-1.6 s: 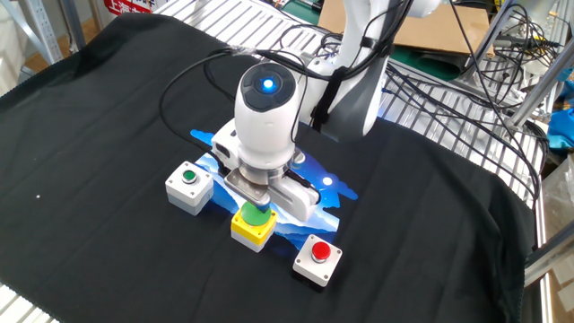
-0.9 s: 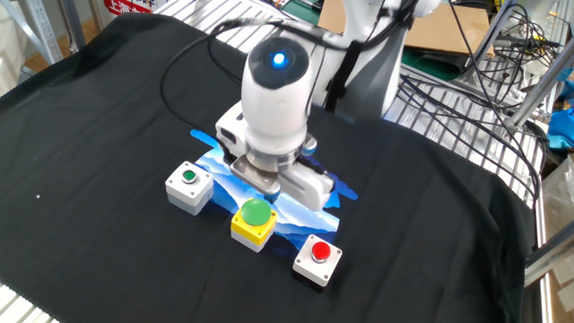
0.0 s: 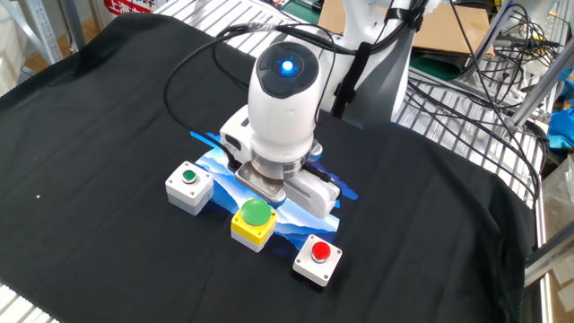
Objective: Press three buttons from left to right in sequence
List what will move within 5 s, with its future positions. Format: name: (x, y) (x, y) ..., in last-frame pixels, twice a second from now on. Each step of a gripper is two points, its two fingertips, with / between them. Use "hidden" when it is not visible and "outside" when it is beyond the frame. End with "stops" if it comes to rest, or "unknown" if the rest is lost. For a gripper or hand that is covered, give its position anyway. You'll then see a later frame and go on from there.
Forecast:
gripper: (275, 204)/(275, 204) (275, 203)/(275, 203) (281, 205)/(281, 205) (305, 216)/(305, 216) (326, 237)/(326, 237) (325, 246)/(325, 246) (320, 252)/(320, 252) (326, 251)/(326, 251) (324, 250)/(324, 250) (322, 250)/(322, 250) (321, 246)/(321, 246)

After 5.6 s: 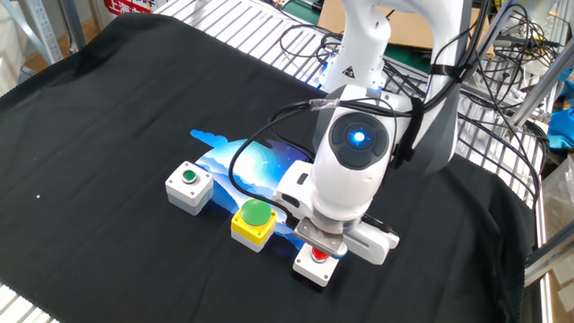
gripper: (320, 247)/(320, 247) (321, 248)/(321, 248) (321, 248)/(321, 248) (323, 249)/(323, 249) (323, 249)/(323, 249) (322, 250)/(322, 250) (322, 253)/(322, 253) (322, 253)/(322, 253) (323, 249)/(323, 249) (324, 240)/(324, 240) (316, 223)/(316, 223)

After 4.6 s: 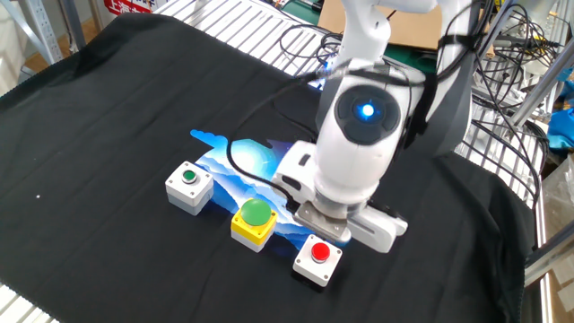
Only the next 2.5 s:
gripper: (322, 236)/(322, 236) (313, 220)/(313, 220) (291, 204)/(291, 204) (268, 184)/(268, 184) (264, 171)/(264, 171) (269, 146)/(269, 146)

